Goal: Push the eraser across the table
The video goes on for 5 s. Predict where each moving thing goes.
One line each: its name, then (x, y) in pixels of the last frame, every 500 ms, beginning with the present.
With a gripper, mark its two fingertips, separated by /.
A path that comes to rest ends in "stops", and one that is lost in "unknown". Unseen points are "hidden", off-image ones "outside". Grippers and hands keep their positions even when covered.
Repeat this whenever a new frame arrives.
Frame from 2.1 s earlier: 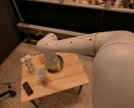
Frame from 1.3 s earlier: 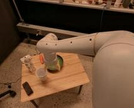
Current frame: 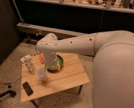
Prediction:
robot's right gripper: (46, 71)/(59, 69) (46, 71)/(59, 69) (46, 71)/(59, 69) (45, 72)/(58, 69) (41, 74)/(54, 70) (40, 77)/(53, 72) (37, 81)/(50, 75) (34, 83)/(46, 76) (33, 83)/(44, 75) (32, 84)/(42, 77) (36, 80)/(38, 79)

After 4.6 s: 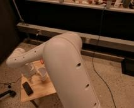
robot's right gripper: (33, 84)/(41, 77) (37, 80)/(37, 79) (35, 82)/(36, 82) (34, 82)/(34, 82) (34, 83)/(34, 83) (34, 84)/(35, 83) (37, 82)/(37, 82) (34, 84)/(34, 83) (31, 86)/(32, 85) (31, 87)/(31, 86) (30, 84)/(31, 83)

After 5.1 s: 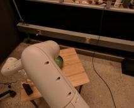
robot's right gripper: (30, 83)/(31, 82) (30, 83)/(31, 83) (31, 84)/(32, 83) (31, 84)/(31, 84) (27, 86)/(28, 85) (28, 82)/(29, 81) (31, 81)/(32, 80) (34, 83)/(34, 82) (33, 84)/(33, 83) (31, 85)/(31, 85) (30, 86)/(31, 86)

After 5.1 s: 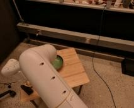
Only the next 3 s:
black rectangular eraser: (27, 90) (24, 94) (21, 97) (21, 98) (21, 99) (24, 102) (30, 106)
robot's right gripper: (30, 87)/(31, 86) (26, 91)/(27, 90) (21, 98)/(21, 97) (23, 94)/(24, 93) (24, 94)/(24, 93) (24, 99)/(25, 98) (20, 100)/(21, 99)

